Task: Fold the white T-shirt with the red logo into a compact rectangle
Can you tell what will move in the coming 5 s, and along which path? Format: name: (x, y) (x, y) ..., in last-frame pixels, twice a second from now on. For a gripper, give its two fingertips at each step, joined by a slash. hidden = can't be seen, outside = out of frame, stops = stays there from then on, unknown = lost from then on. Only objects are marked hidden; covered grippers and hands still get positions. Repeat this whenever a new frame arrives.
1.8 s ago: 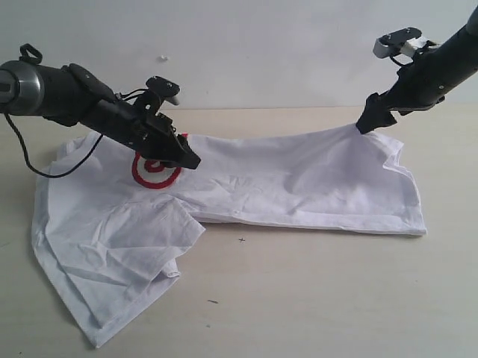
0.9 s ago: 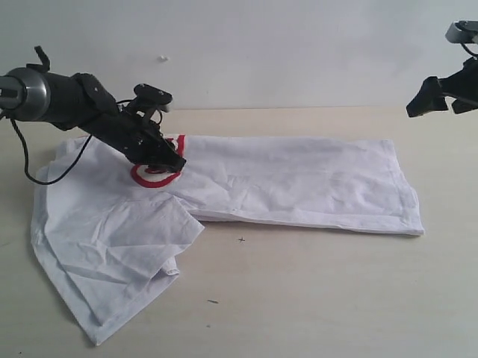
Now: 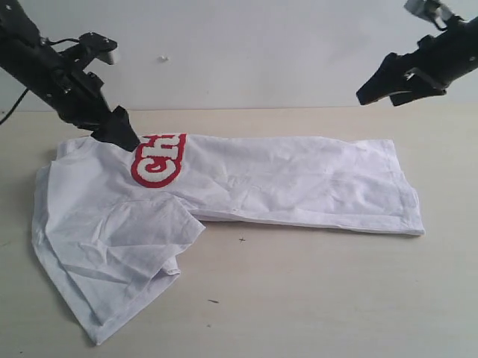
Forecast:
white T-shirt with red logo: (199, 204) (199, 204) (201, 203) (202, 202) (206, 198) (217, 186) (227, 178) stops
robot's left gripper: (109, 128)/(137, 147) (110, 166)/(110, 166) (89, 256)/(113, 305) (105, 282)/(121, 337) (112, 305)/(113, 312) (120, 213)/(122, 219) (109, 133)/(111, 138) (116, 140)/(134, 167) (94, 101)/(126, 143) (51, 92)/(92, 126) (46, 109)/(93, 123)
robot's right gripper: (358, 101)/(390, 102) (352, 92)/(362, 92) (311, 92)/(330, 93) (304, 86)/(324, 89) (304, 86)/(324, 88) (303, 84)/(323, 87) (310, 91)/(330, 92) (314, 95)/(334, 95) (314, 95)/(335, 95) (314, 95)/(334, 95) (310, 93)/(335, 94)

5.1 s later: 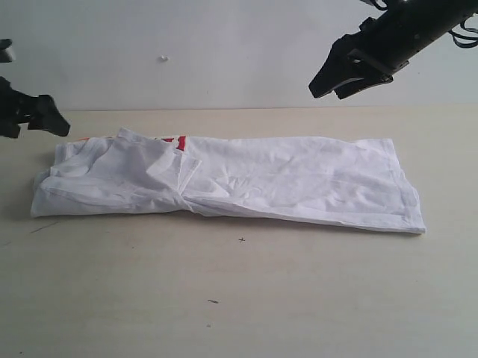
white T-shirt with red logo: (228, 178) (228, 178) (228, 178) (232, 175) (248, 160) (294, 167) (335, 173) (342, 172) (345, 175) (355, 177) (365, 184)
robot's left gripper: (23, 130)/(71, 131) (44, 166)/(87, 155) (49, 171)/(95, 169) (92, 169)/(98, 168) (148, 75)/(154, 74) (255, 102)/(262, 101) (332, 106)/(340, 105) (339, 106)/(347, 105) (345, 109)/(353, 108) (396, 126)/(405, 126) (398, 144)/(406, 143)
robot's right gripper: (310, 93)/(335, 94) (310, 93)/(335, 94) (310, 93)/(335, 95) (310, 93)/(335, 95) (310, 92)/(336, 94) (361, 67)/(393, 63) (374, 85)/(409, 81) (428, 148)/(445, 145) (416, 200)/(417, 200) (413, 204)/(413, 204) (454, 198)/(455, 198)

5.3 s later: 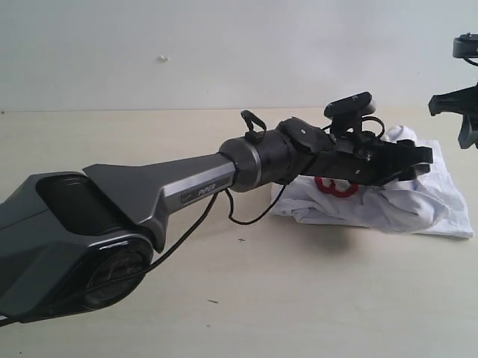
white T-shirt with red logo: (376, 189) (377, 191) (379, 193) (379, 193) (369, 191) (250, 173) (128, 155) (130, 155) (135, 155) (139, 155) (142, 155)
robot's left gripper: (390, 166)/(427, 162) (401, 156)/(455, 151) (361, 99)/(410, 108) (283, 145)/(323, 163) (287, 181)/(293, 183) (178, 167)/(181, 168) (56, 149)/(61, 150) (62, 164)/(71, 165) (41, 148)/(94, 151) outside/(41, 106) outside
robot's right gripper: (460, 145)/(476, 144) (423, 115)/(443, 117) (433, 112)/(453, 113) (405, 130)/(445, 135) (394, 127)/(440, 133) (379, 120)/(421, 129) (375, 118)/(417, 127) (372, 119)/(413, 128) (372, 121)/(412, 130) (406, 131)/(408, 132) (458, 127)/(459, 127)

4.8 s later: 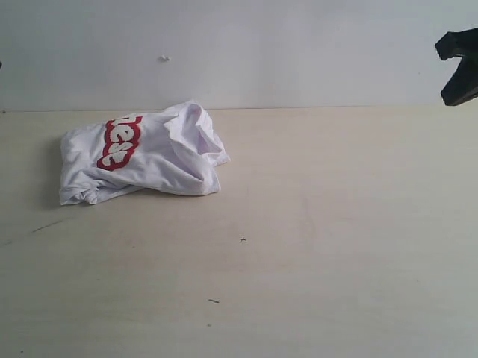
robot's right gripper: (443, 101)/(443, 101) outside outside outside outside outside outside stops

